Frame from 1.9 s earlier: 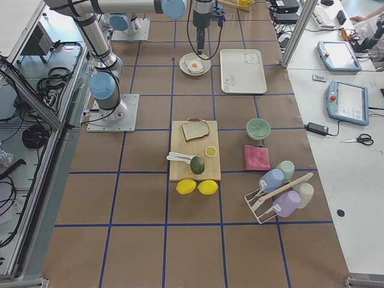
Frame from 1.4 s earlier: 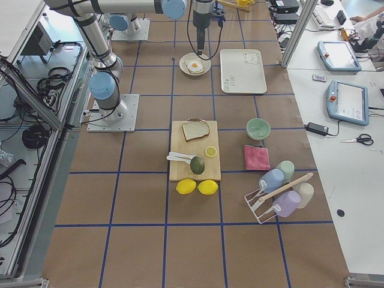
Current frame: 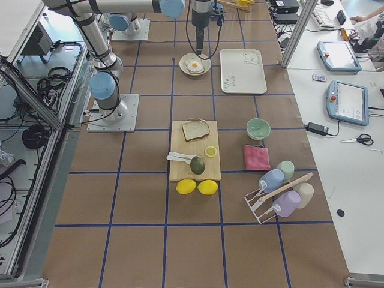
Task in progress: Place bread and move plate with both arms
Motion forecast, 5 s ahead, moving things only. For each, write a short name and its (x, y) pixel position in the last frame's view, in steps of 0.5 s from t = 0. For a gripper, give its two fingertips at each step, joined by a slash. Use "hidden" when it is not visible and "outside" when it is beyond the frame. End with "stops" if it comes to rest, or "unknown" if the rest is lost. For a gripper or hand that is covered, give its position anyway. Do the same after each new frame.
robot's right gripper: (198, 43)/(199, 55) (198, 44)/(199, 55) (199, 46)/(199, 57) (200, 52)/(200, 63) (201, 76)/(200, 88) (202, 100)/(202, 111) (200, 113)/(199, 123) (199, 118)/(198, 126) (197, 120)/(197, 127) (197, 122)/(197, 127) (197, 123)/(197, 124)

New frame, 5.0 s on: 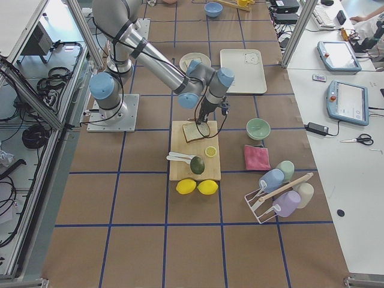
bread slice: (196, 131) (202, 118) (204, 98) (199, 67) (197, 64) stops
robot's right gripper: (197, 123)/(197, 124) (202, 117)/(202, 117) (209, 87)/(209, 88) (203, 58)/(202, 58) (199, 51)/(198, 52) (198, 53)/(198, 53) (199, 53)/(199, 54) (205, 48)/(199, 54) (208, 38)/(204, 48) (206, 37)/(206, 48) (210, 43)/(211, 55)

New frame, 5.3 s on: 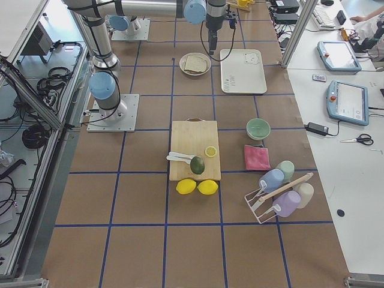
robot's left gripper: outside outside outside outside outside outside (197, 21)/(199, 28) (193, 42)/(193, 50) (192, 50)/(192, 56) (193, 54)/(193, 56) (197, 51)/(197, 51)
robot's right gripper: (210, 43)/(211, 55) (208, 39)/(208, 51) (206, 39)/(209, 50) (206, 37)/(209, 49) (204, 36)/(207, 48) stops

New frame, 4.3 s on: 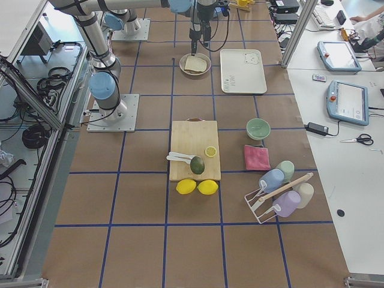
bread slice: (196, 64) (199, 62) (203, 61) (216, 60) (230, 60) (243, 59) (244, 61) (245, 63) stops
round cream plate: (195, 64) (199, 62) (203, 60) (216, 59) (230, 58) (242, 57) (243, 60) (244, 63) stops
robot's left gripper: (192, 52)/(193, 57) (195, 52)/(195, 53) (201, 48)/(201, 49) (212, 43)/(212, 43) (225, 43)/(226, 43) (238, 48)/(238, 48) (240, 53)/(240, 53) (238, 50)/(240, 52) (228, 28)/(232, 34) (216, 7)/(220, 13) outside/(206, 0)

